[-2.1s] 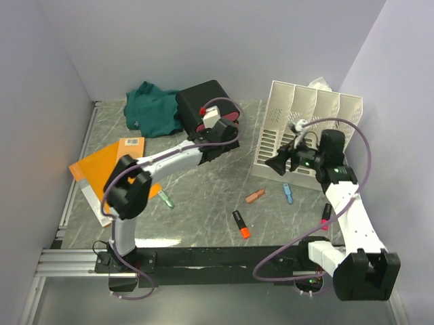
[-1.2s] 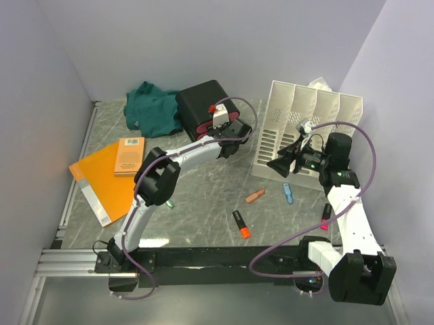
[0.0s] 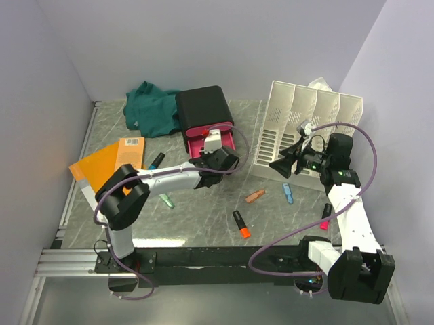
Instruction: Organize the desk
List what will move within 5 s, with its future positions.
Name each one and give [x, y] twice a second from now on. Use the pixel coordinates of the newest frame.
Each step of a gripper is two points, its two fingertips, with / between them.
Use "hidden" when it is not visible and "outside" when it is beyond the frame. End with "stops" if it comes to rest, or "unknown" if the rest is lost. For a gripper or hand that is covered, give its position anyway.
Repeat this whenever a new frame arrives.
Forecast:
small orange highlighter: [255, 196] [255, 196] [255, 196] [255, 196] [255, 197] [254, 197] hidden hidden [210, 156] stops
robot's left gripper: [211, 163]/[219, 162] [204, 161]/[227, 159] [183, 181]/[205, 182] [169, 198]/[188, 194] [165, 204]/[183, 197] [160, 207]/[177, 197] [157, 209]/[175, 197] [159, 208]/[176, 196] [156, 206]/[172, 192] [159, 204]/[170, 195] [163, 200]/[168, 197]
robot's right gripper: [270, 163]/[280, 152] [268, 178]/[277, 163] [262, 210]/[263, 189] [255, 206]/[251, 187] [255, 204]/[251, 191] [249, 193]/[249, 191] [211, 144]/[212, 139] [208, 152]/[210, 139] [229, 157]/[234, 141] [251, 188]/[257, 174] [256, 185]/[262, 172]

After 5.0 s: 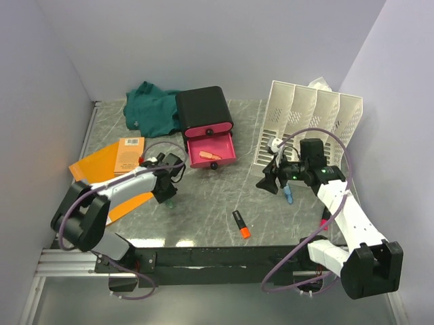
small green highlighter: [167, 199] hidden hidden hidden hidden [220, 154] stops
small blue highlighter: [288, 194] [288, 194] [288, 194] [288, 194] [288, 194] [288, 194] [288, 194] hidden [270, 187] [251, 177] [235, 167]
robot's left gripper: [164, 200]/[168, 197] [188, 164]/[193, 165] [208, 144]/[212, 147] [214, 139]/[223, 150] [202, 133]/[220, 149] [163, 165]/[186, 172] [159, 166]/[182, 172] [154, 164]/[178, 168] [152, 164]/[176, 167] [147, 162]/[172, 165] [146, 162]/[170, 164]
robot's right gripper: [256, 185]/[262, 171] [258, 183]/[264, 170] [259, 182]/[266, 169] [260, 182]/[267, 169] [269, 180]/[277, 167] [284, 191]/[296, 180] [282, 196]/[294, 188] [281, 199]/[291, 193] [278, 199]/[281, 197] [241, 154]/[242, 149] [215, 141]/[215, 141]

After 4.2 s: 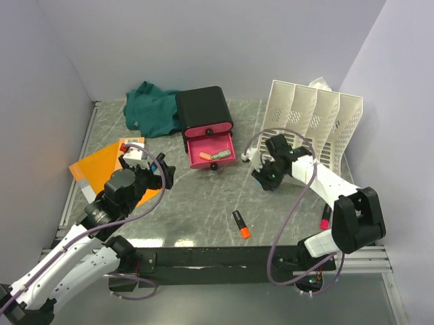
pink drawer with black knob: [211, 150] [211, 150] [211, 150] [211, 149] [210, 144] stops
small blue highlighter: [260, 181] [244, 172] [228, 163] [215, 154] [212, 145] hidden hidden hidden hidden hidden hidden
robot's left gripper: [150, 163]/[174, 166] [146, 162]/[171, 164] [145, 162]/[170, 164] [141, 161]/[166, 163] [141, 161]/[166, 163] [142, 161]/[167, 163] [154, 164]/[177, 166] [168, 154]/[187, 148] [175, 128]/[191, 116] [181, 125]/[194, 115] [181, 130]/[190, 123]
robot's right gripper: [265, 189]/[267, 185] [221, 140]/[221, 140] [211, 152]/[211, 151] [230, 183]/[230, 183] [223, 170]/[223, 168] [208, 146]/[209, 137] [214, 154]/[216, 143] [248, 186]/[250, 175] [253, 190]/[255, 179] stops

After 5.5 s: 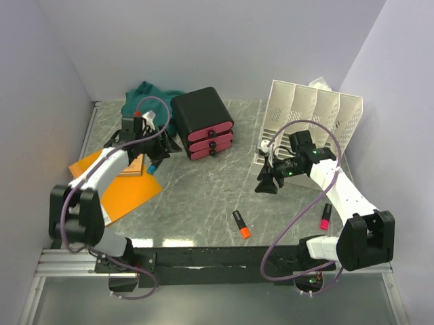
pink drawer with black knob: [211, 150] [211, 150] [211, 150] [211, 150] [210, 153] [209, 157] [208, 161] [207, 165] stops
robot's left gripper: [170, 155]/[181, 150] [185, 158]/[204, 159] [202, 160]/[223, 160] [205, 159]/[219, 156] [209, 154]/[220, 152] [209, 154]/[216, 153] [207, 176]/[214, 176] [201, 184]/[221, 182] [205, 201]/[224, 201] [238, 223]/[260, 220] [229, 229]/[247, 227]
robot's right gripper: [255, 190]/[257, 179] [257, 188]/[260, 177] [259, 186]/[262, 175] [260, 185]/[263, 174] [260, 185]/[263, 174] [261, 184]/[264, 173] [261, 184]/[265, 173] [263, 183]/[267, 172] [272, 182]/[278, 172] [280, 182]/[289, 172] [280, 181]/[289, 172]

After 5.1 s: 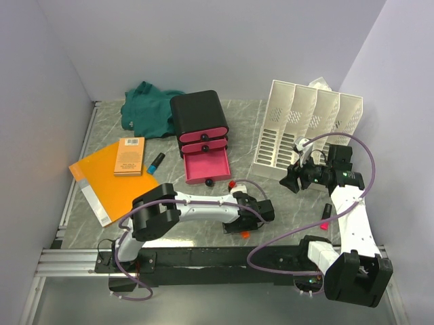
black marker with orange cap: [242, 224] [226, 221] [203, 187] [196, 168] stops
black marker with pink cap: [326, 217] [326, 217] [326, 217] [326, 217] [326, 217] [326, 217] [326, 217] [326, 216] [323, 211] [301, 198] [272, 178]
robot's left gripper: [230, 229]/[246, 227] [222, 224]/[228, 223] [196, 182]/[202, 180] [194, 165]/[199, 165] [188, 158]/[207, 163] [168, 160]/[192, 164] [171, 181]/[192, 183] [173, 183]/[193, 183] [173, 182]/[194, 182] [172, 181]/[193, 181] [166, 181]/[186, 179]
robot's right gripper: [280, 181]/[289, 172] [280, 181]/[288, 172] [280, 181]/[289, 172] [280, 182]/[288, 172] [280, 183]/[288, 173] [305, 188]/[320, 180] [325, 219]/[341, 217] [323, 219]/[331, 218] [324, 219]/[333, 217] [319, 217]/[324, 214] [259, 174]/[260, 168]

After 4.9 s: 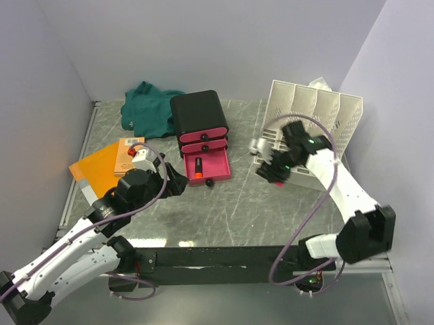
black marker with pink cap: [272, 178] hidden hidden hidden [215, 165] [215, 165] [215, 165] [215, 165] [215, 165] [215, 165] hidden
black marker with blue cap: [156, 163] [156, 163] [156, 163] [156, 163] [156, 163] [156, 163] [155, 164] [164, 168] [196, 177] [211, 167] hidden
robot's left gripper: [167, 180]/[188, 178] [160, 184]/[181, 179] [159, 188]/[179, 180] [150, 179]/[171, 171] [145, 158]/[161, 156] [149, 160]/[161, 160] [153, 163]/[158, 163] [162, 165]/[167, 164] [197, 167]/[201, 168] [214, 157]/[219, 159] [207, 155]/[223, 163]
robot's right gripper: [269, 181]/[271, 176] [213, 156]/[213, 150] [208, 162]/[209, 152] [226, 169]/[228, 157] [263, 191]/[267, 179] [264, 189]/[268, 177] [266, 188]/[271, 177] [269, 187]/[273, 176] stops

